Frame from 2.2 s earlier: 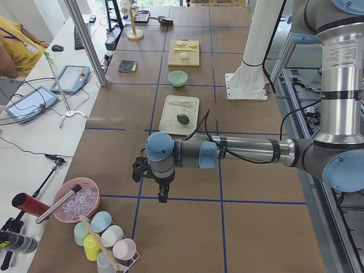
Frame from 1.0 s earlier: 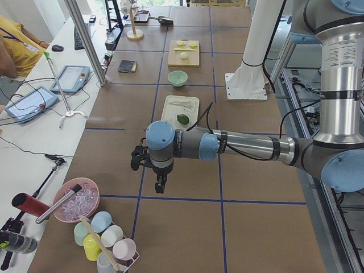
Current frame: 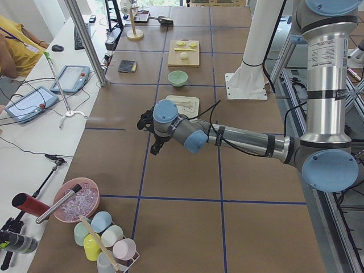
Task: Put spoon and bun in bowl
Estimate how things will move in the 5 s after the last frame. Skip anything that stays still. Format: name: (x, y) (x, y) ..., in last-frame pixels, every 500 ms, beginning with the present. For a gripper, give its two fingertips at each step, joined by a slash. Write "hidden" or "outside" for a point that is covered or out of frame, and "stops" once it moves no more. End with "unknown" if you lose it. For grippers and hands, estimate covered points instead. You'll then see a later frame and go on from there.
white spoon: (182, 104) (182, 104) (182, 104) (182, 104) (182, 104) (182, 104) (182, 104) (182, 104) (180, 92) (178, 81) (176, 79)
robot's left gripper: (157, 153)/(167, 138) (160, 128)/(168, 115) (170, 109)/(175, 98) (177, 105)/(181, 95) (176, 107)/(179, 99) (175, 106)/(177, 101) (175, 105)/(176, 102) (175, 103)/(176, 101) (174, 87)/(174, 85) (172, 73)/(173, 71) (173, 73)/(175, 69)

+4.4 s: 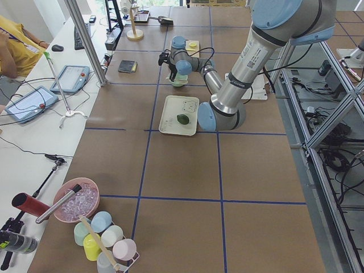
white spoon: (179, 82) (176, 80) (174, 78) (172, 76) hidden hidden hidden hidden hidden hidden hidden
pale round bun: hidden hidden hidden hidden hidden (184, 56) (184, 56) (184, 56) (183, 53) (180, 54) (176, 59)
robot's left gripper: (171, 75)/(172, 73) (173, 72)/(174, 70) (171, 76)/(176, 68) (164, 84)/(170, 77) (155, 98)/(164, 91) (155, 111)/(165, 102) (155, 112)/(165, 103) (155, 112)/(165, 103) (155, 112)/(165, 103) (155, 113)/(165, 104) (152, 118)/(163, 108)
robot's right gripper: (189, 10)/(188, 7) (189, 10)/(188, 7) (187, 11)/(186, 9) (182, 22)/(182, 20) (181, 41)/(182, 38) (184, 53)/(185, 49) (185, 58)/(186, 52) (184, 58)/(185, 54) (183, 56)/(184, 55) (179, 52)/(179, 52) (174, 60)/(174, 60)

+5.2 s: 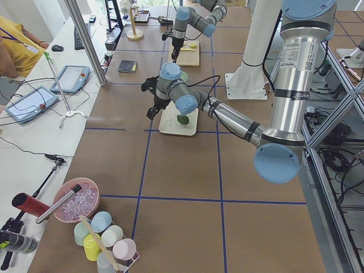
pale round bun: (174, 61) (177, 69) (181, 78) stops
robot's left gripper: (151, 119)/(163, 110) (151, 120)/(163, 110) (151, 121)/(162, 111) (140, 143)/(153, 132) (132, 166)/(145, 152) (136, 178)/(146, 161) (152, 188)/(160, 169) (154, 180)/(160, 161) (164, 196)/(168, 176) (161, 188)/(166, 169) (154, 183)/(160, 164)
robot's right gripper: (174, 65)/(174, 65) (176, 73)/(178, 70) (175, 67)/(179, 62) (175, 45)/(177, 40) (178, 27)/(178, 22) (180, 14)/(180, 10) (182, 7)/(182, 3) stops

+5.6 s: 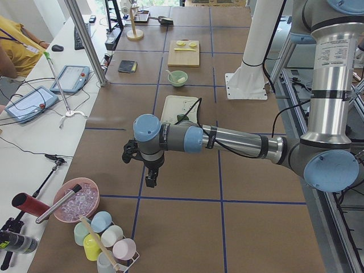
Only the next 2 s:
robot's left gripper: (154, 184)/(160, 165) (155, 187)/(161, 168) (156, 188)/(162, 168) (156, 189)/(161, 170) (157, 192)/(162, 172)

